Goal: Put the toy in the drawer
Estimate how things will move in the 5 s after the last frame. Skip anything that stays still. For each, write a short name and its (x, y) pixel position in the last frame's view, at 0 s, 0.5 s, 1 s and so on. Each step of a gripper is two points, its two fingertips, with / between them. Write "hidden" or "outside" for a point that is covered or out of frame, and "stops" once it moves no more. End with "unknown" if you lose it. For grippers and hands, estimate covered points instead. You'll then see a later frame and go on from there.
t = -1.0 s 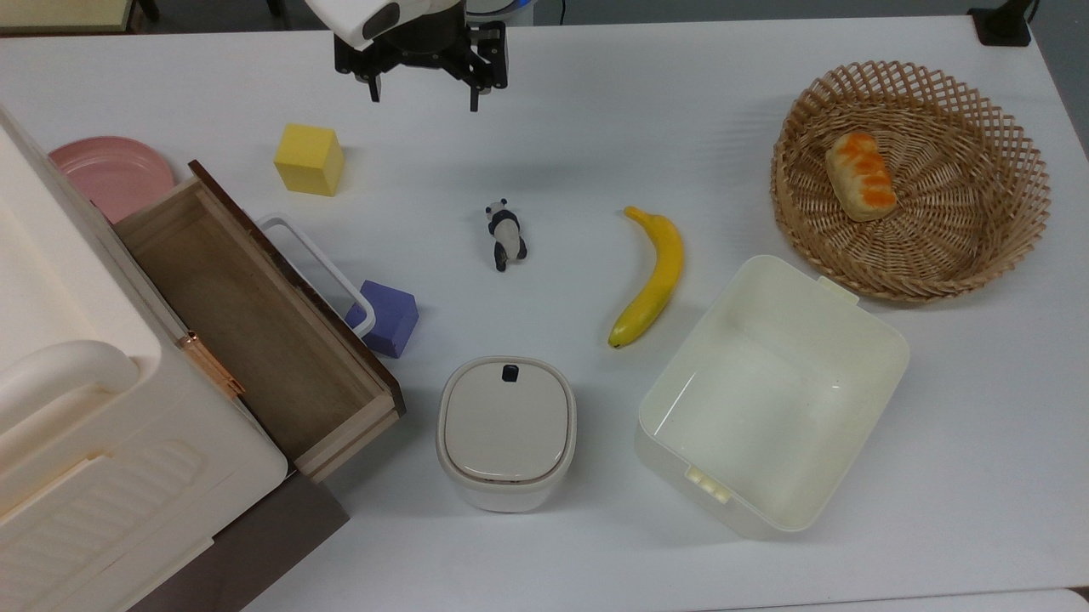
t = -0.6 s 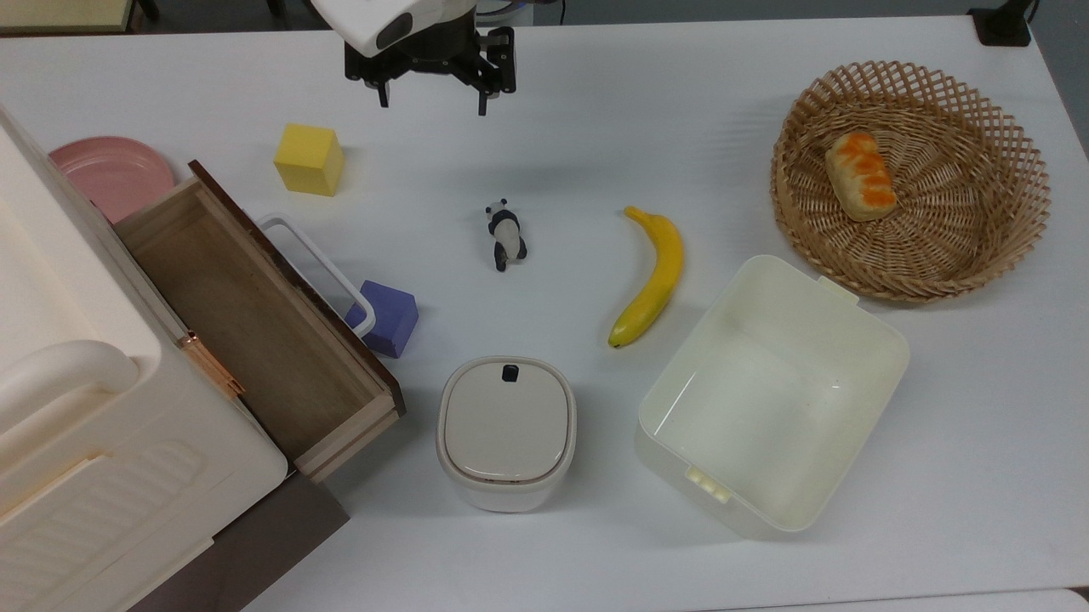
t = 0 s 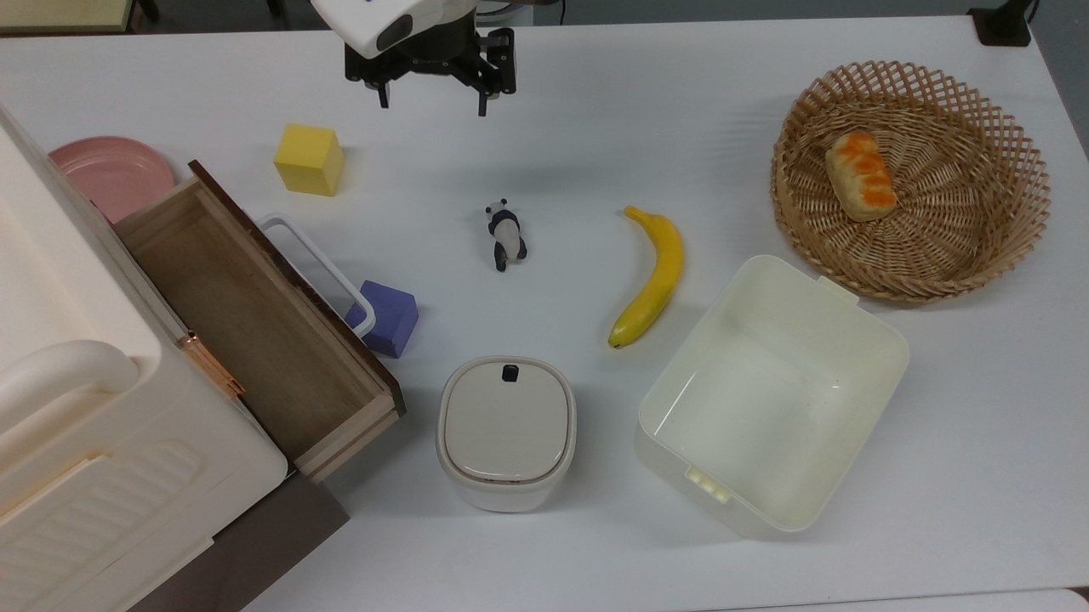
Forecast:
toy panda: (505, 235) (505, 235) (505, 235) (505, 235) (505, 235) (505, 235) (505, 235) (512, 228) (452, 185) (334, 213) (245, 269)
gripper: (389, 102)/(478, 109) (390, 103)/(479, 108) (415, 109)/(502, 106) (433, 122)/(513, 109) (448, 165)/(519, 150) (468, 205)/(529, 189) (486, 232)/(530, 220) (498, 228)/(527, 220) (436, 173)/(473, 168) (316, 202)/(358, 200) (217, 264)/(261, 266)

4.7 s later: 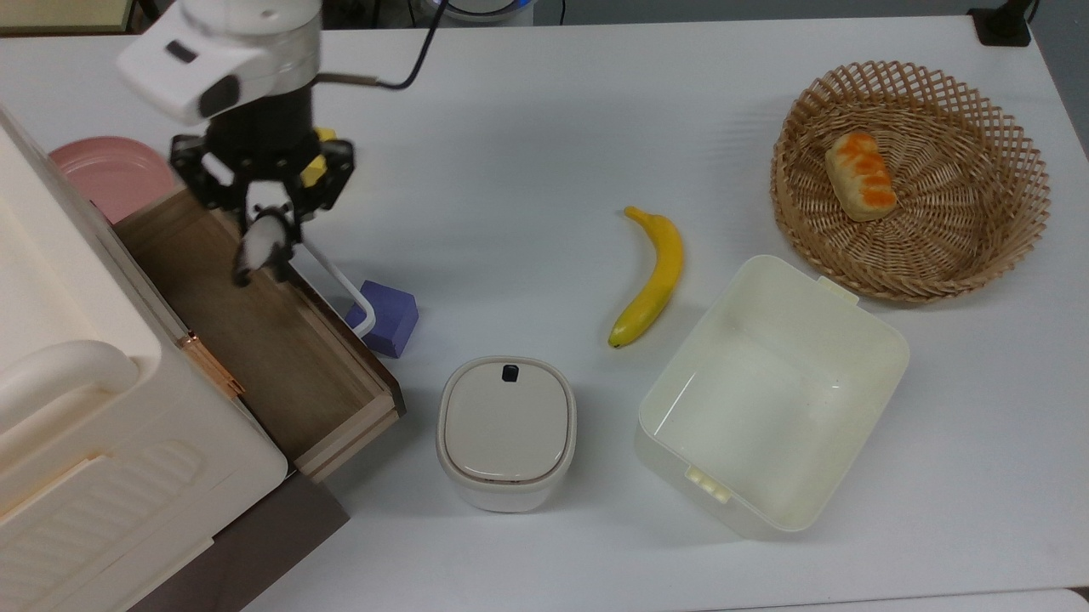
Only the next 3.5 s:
toy panda: (265, 243) (226, 292) (231, 316) (239, 320) stops
gripper: (251, 238)/(295, 238) (211, 286)/(253, 287) (215, 310)/(255, 311) (191, 300)/(272, 305) (243, 250)/(331, 258) (338, 129)/(441, 135) (447, 65)/(543, 59) (402, 68)/(496, 67)

